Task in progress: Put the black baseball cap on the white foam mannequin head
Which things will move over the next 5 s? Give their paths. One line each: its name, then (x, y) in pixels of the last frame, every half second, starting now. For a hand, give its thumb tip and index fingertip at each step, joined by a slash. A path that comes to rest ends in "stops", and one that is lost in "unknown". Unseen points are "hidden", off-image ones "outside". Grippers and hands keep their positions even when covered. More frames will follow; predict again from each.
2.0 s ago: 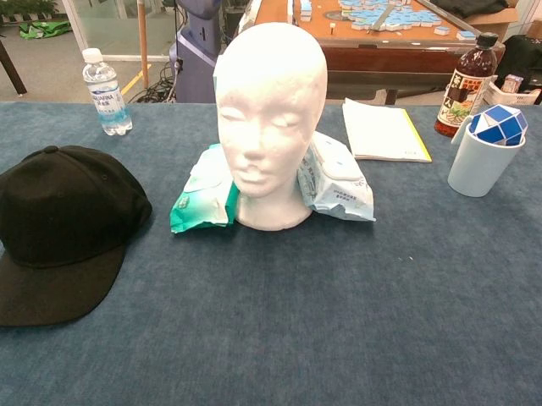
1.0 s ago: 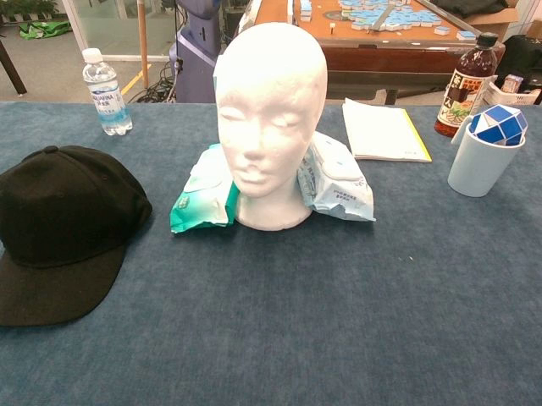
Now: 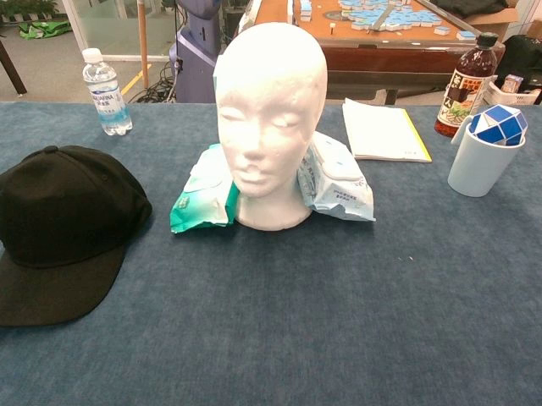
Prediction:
black baseball cap: (64, 232) (64, 232) (64, 232) (64, 232) (64, 232) (64, 232) (64, 232) (65, 226) (66, 205) (65, 180) (60, 162)
five-fingered robot hand: outside outside outside outside (0, 336)/(0, 304) (19, 339)/(13, 310) (39, 331)/(33, 302) (38, 323)/(31, 296) (36, 295)/(30, 265) (33, 256)/(29, 227) (31, 216)/(26, 201)

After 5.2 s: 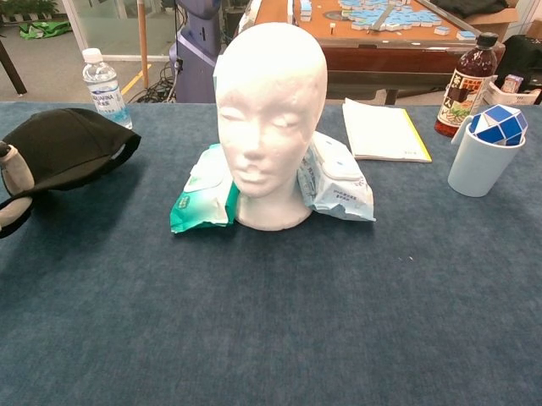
black baseball cap: (58, 155) (55, 155) (56, 151) (53, 135) (44, 100) (43, 45) (77, 8) (149, 0) (225, 6) (257, 34) (263, 73)
five-fingered robot hand: (31, 200)/(25, 191) (21, 196)/(21, 182) (16, 189)/(13, 179) outside outside outside outside outside (225, 0)/(224, 0) (229, 58)/(228, 53) (230, 149)/(240, 125)

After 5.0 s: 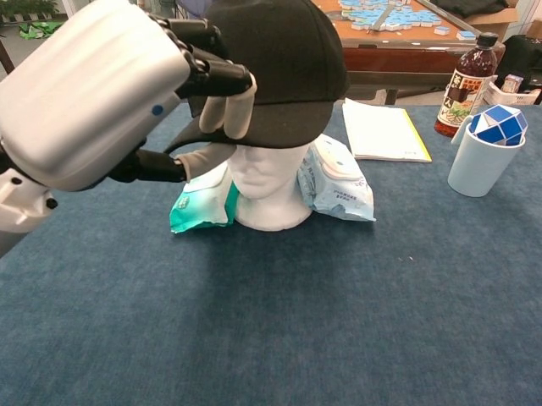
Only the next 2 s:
black baseball cap: (263, 72) (260, 92) (262, 102) stops
five-fingered robot hand: (234, 147)/(235, 135) (187, 180)/(257, 67) (110, 185)/(165, 71) outside outside

